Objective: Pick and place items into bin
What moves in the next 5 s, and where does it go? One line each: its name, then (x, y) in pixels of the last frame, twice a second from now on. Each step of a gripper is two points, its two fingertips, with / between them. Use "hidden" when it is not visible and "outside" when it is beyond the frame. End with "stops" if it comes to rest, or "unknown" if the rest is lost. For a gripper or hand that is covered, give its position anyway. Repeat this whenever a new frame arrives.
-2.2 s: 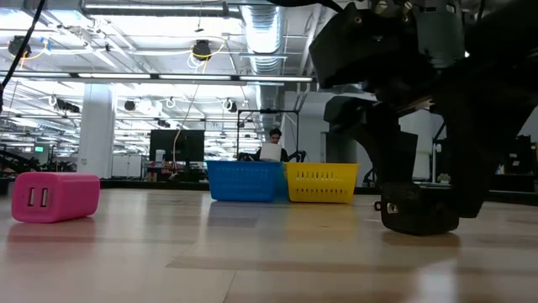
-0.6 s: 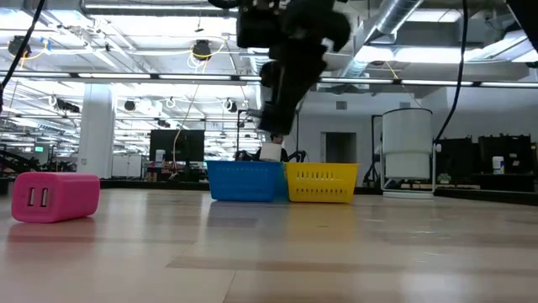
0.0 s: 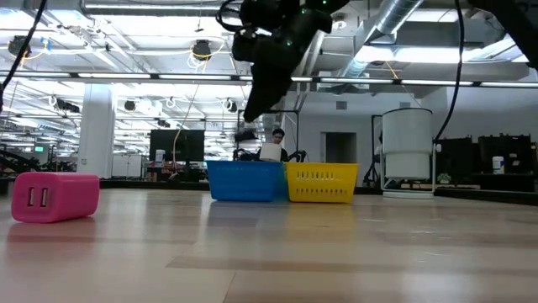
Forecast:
robot's left gripper: outside outside outside (150, 71)/(146, 70) (151, 97)/(146, 96) (164, 94)/(155, 93) (157, 85)/(112, 89) (117, 106)/(67, 113) (105, 143)/(55, 144) (97, 166)/(45, 166) (93, 173)/(42, 172)
robot's right gripper: (246, 116)/(247, 120) (261, 124)/(261, 127) (366, 112)/(361, 117) (413, 27)/(402, 37) outside outside stops

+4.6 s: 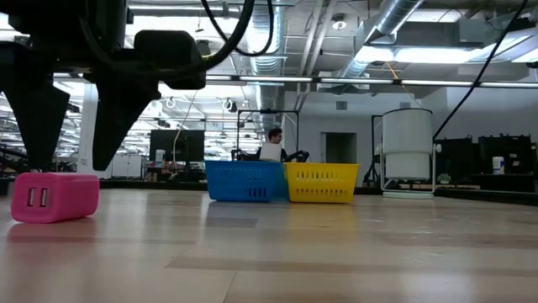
pink USB charger: (55, 197) (56, 197) (57, 197) (57, 197) (69, 196) (93, 190) (142, 172) (195, 154) (234, 138) (244, 137) (245, 147)
robot's left gripper: (98, 168)/(46, 168) (90, 182)/(39, 181) (86, 191)/(35, 190) (85, 190)/(44, 190) (82, 192)/(49, 192) (119, 181)/(89, 183) (155, 166)/(128, 169) (218, 143)/(197, 147) (249, 126)/(233, 130) (249, 133)/(232, 136) (251, 132)/(233, 136)

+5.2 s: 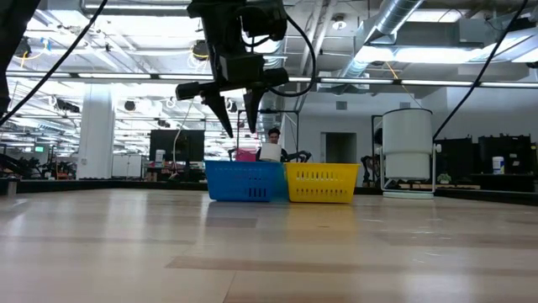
robot's left gripper: (251, 132)/(232, 137) (246, 114)/(229, 121) (213, 84)/(201, 90) outside outside outside outside outside outside outside (122, 25)/(104, 4)

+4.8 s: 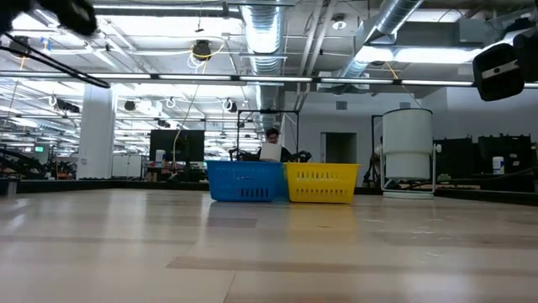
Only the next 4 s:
robot's left gripper: outside (122, 57)/(105, 43) stops

